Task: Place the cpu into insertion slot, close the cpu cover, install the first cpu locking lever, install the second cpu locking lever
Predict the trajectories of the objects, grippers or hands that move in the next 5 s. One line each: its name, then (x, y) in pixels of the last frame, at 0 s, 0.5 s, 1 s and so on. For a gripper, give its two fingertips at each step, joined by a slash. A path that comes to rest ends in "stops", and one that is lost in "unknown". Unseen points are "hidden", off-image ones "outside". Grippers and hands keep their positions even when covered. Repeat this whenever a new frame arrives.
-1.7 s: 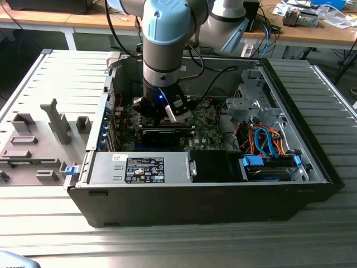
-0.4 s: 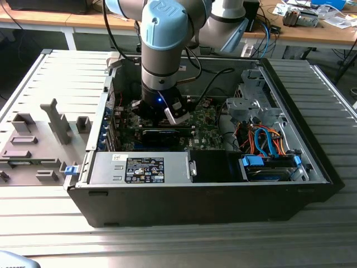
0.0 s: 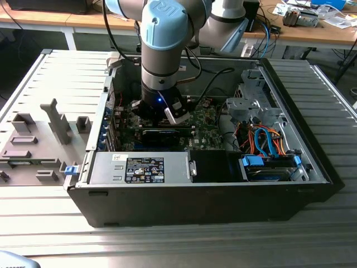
gripper: (156, 126)/(155, 126) (156, 126)/(155, 126) (157, 125)/(156, 125) (157, 124)/(157, 124) (158, 123)/(158, 123) (159, 122)/(159, 122) (159, 122)/(159, 122) (159, 117)/(159, 117) (159, 107)/(159, 107) (159, 107)/(159, 107) (159, 110)/(159, 110)

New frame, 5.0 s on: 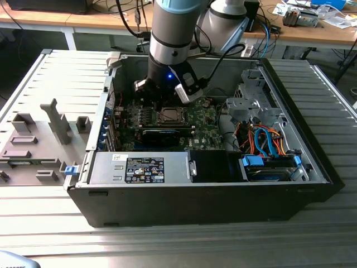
gripper: (159, 110)/(159, 110) (161, 111)/(161, 111) (162, 112)/(162, 112) (163, 115)/(163, 115) (161, 119)/(161, 119) (158, 122)/(158, 122) (157, 124)/(156, 125) stops

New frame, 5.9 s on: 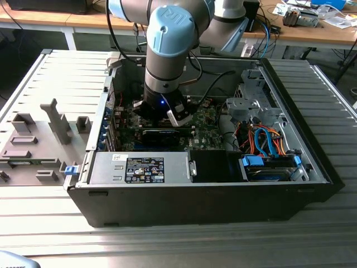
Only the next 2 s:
gripper: (156, 125)/(156, 125) (157, 122)/(157, 122) (163, 119)/(163, 119) (168, 119)/(168, 119) (170, 114)/(170, 114)

